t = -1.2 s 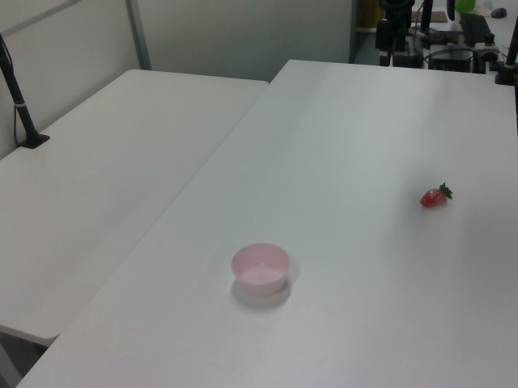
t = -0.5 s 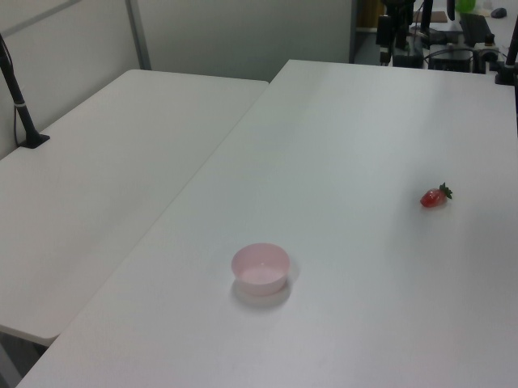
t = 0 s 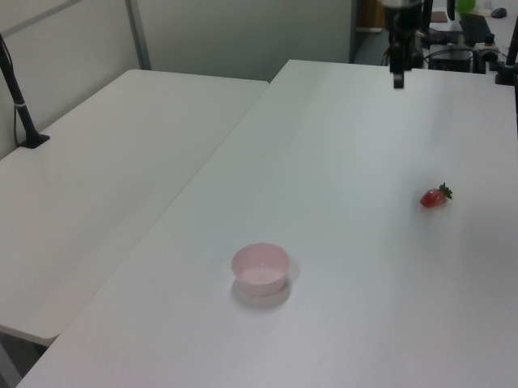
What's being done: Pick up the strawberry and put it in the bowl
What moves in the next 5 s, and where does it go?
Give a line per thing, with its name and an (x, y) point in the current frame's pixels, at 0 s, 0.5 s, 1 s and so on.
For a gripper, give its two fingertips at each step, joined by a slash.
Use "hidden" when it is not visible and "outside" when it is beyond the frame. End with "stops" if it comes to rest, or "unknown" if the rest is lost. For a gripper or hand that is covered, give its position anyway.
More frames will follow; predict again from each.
red strawberry: (435, 197) (435, 197) (435, 197) (435, 197) (435, 197) (435, 196) (432, 189) (405, 165) (317, 182) (266, 253) (258, 270)
gripper: (407, 74)/(400, 90) (418, 122)/(427, 140) (418, 161)/(436, 180) (424, 180)/(442, 197) (425, 191)/(443, 205) (428, 195)/(441, 205) (428, 190)/(438, 199) (414, 156)/(424, 165) (318, 176)/(314, 185) (269, 246)/(257, 256) (272, 231)/(248, 250)

